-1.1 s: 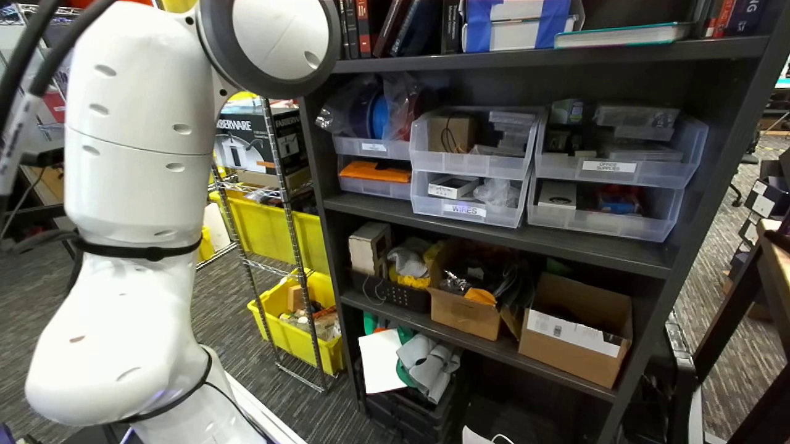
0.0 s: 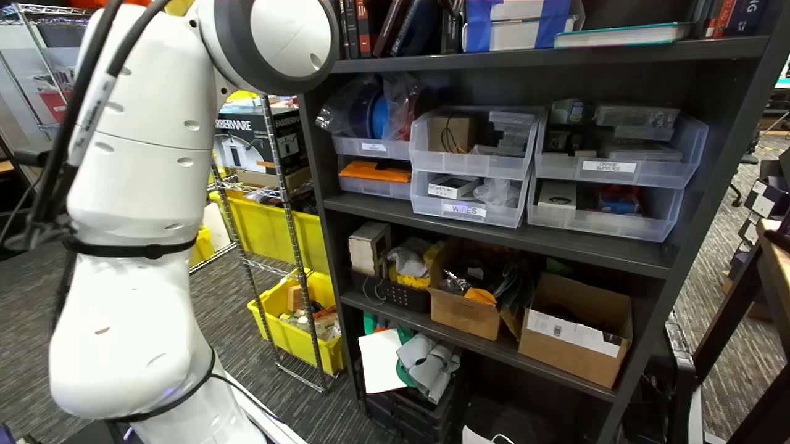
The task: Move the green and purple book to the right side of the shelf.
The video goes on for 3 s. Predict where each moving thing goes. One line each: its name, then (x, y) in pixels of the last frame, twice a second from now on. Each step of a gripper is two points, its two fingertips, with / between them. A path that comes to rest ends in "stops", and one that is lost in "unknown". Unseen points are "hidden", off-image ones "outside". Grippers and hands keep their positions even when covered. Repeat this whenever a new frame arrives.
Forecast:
gripper: (362, 8)/outside (338, 19)/outside (344, 13)/outside outside outside outside unknown

